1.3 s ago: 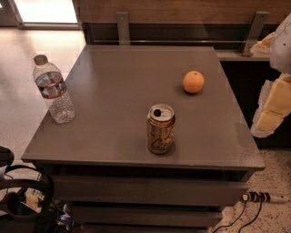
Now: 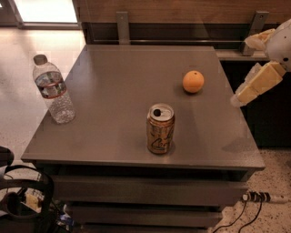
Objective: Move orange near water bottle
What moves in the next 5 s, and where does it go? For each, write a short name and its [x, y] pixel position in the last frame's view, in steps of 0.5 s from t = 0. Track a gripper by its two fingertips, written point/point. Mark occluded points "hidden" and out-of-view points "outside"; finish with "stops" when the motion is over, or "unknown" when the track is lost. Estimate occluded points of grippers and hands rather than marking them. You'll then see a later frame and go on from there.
robot gripper: [235, 102]/[246, 41] [230, 98]/[245, 40] [224, 94]/[243, 39] [216, 92]/[237, 41] [203, 91]/[224, 50] [193, 91]/[213, 58] [191, 95]/[209, 63] [189, 96]/[203, 65] [184, 86]/[191, 68] [183, 83]/[188, 69] [181, 82]/[186, 70]

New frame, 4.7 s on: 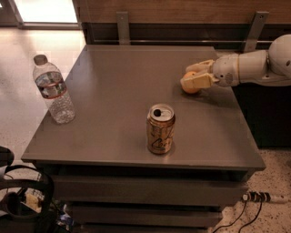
orange: [191, 82] [190, 81] [187, 79] [184, 65] [169, 61] [153, 63] [139, 70] [122, 79] [102, 93] [97, 103] [95, 108]
robot gripper: [182, 82]/[187, 70] [181, 81]/[185, 69] [179, 79]/[182, 66] [175, 65]/[178, 53] [159, 61]/[162, 48] [141, 64]/[144, 49] [126, 71]/[129, 57] [109, 81]/[113, 66] [87, 96]/[92, 79] [83, 106]/[88, 89] [81, 111]/[86, 94]

